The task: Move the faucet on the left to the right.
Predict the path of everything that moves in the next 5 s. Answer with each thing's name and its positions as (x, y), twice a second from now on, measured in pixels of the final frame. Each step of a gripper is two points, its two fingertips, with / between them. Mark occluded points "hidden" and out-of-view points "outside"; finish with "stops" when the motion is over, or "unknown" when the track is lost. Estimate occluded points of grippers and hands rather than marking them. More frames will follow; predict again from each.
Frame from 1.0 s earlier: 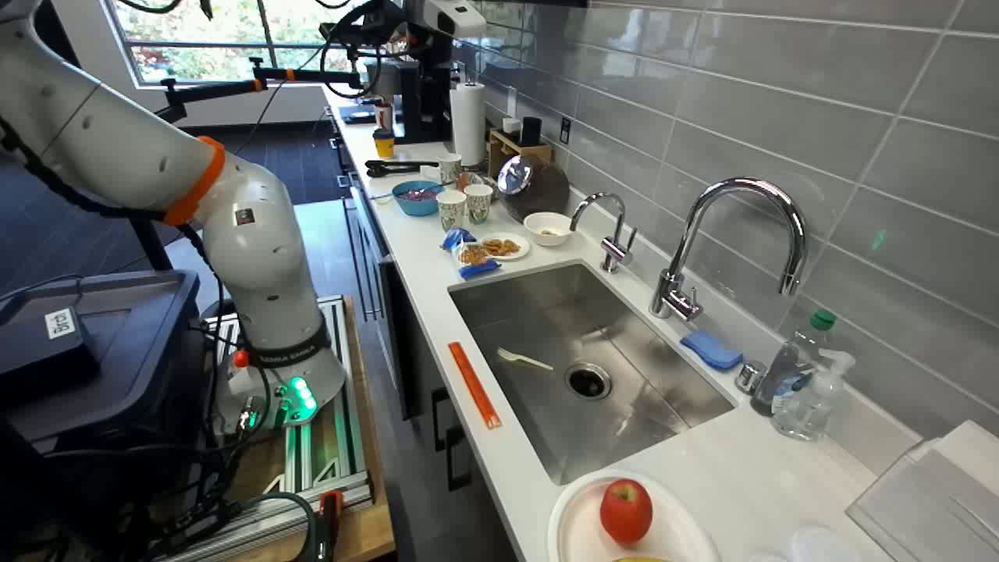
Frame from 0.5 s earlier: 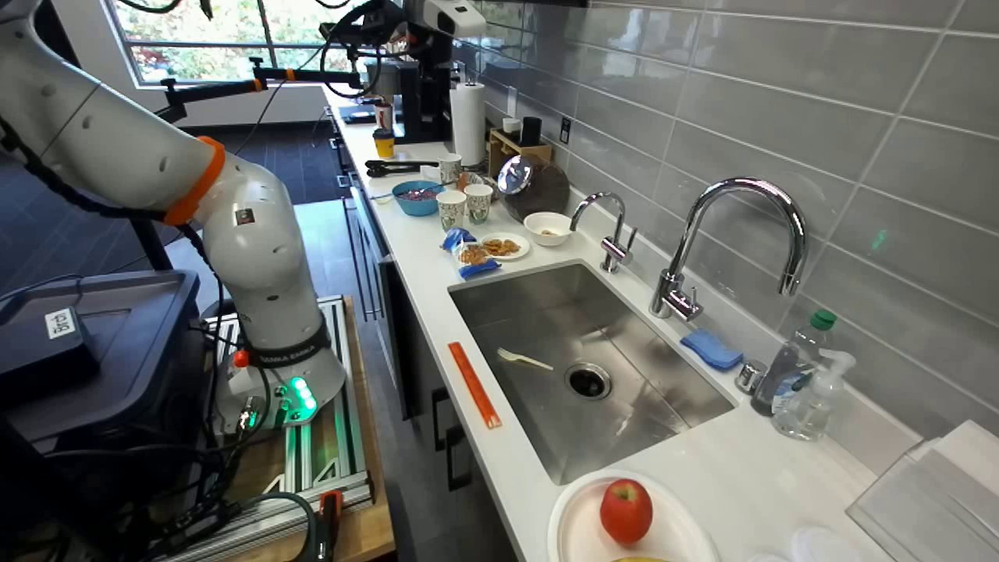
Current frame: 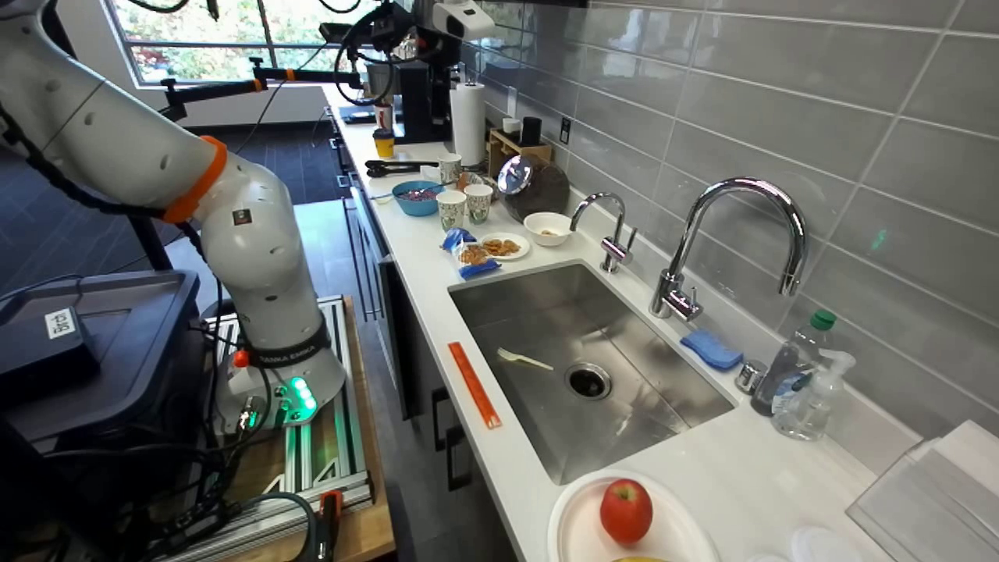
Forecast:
gripper: (439, 136)/(437, 114) (490, 155)/(485, 139) (541, 166)/(539, 163) (568, 173)/(568, 173) (580, 187)/(580, 187) (585, 198)/(585, 197) (589, 198)/(589, 198) (595, 202)/(595, 202) (604, 208)/(604, 208) (613, 214)/(613, 213) (567, 211)/(567, 210)

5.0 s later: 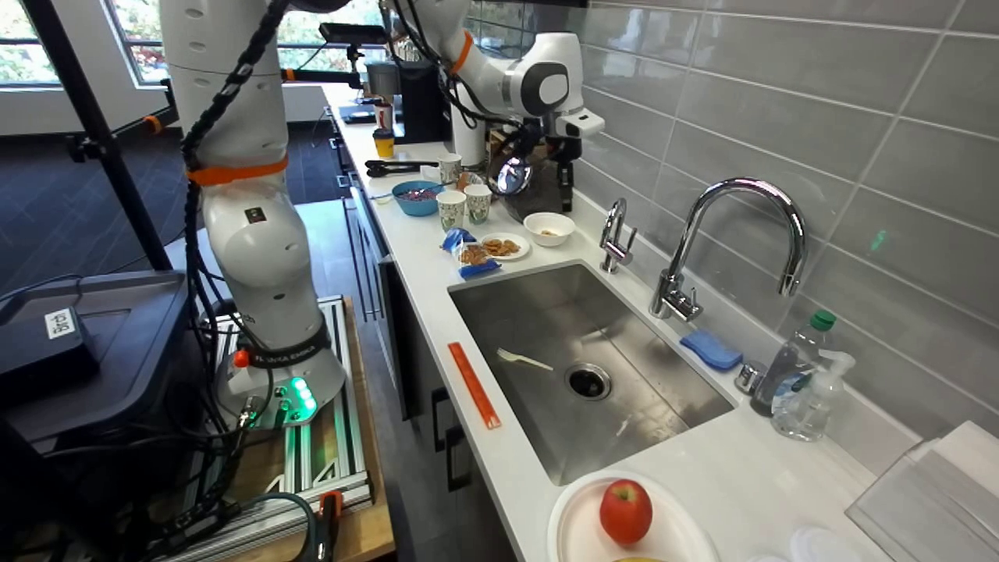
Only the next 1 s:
gripper: (567, 211)/(567, 210) (501, 168)/(501, 159) (491, 140)/(477, 126)

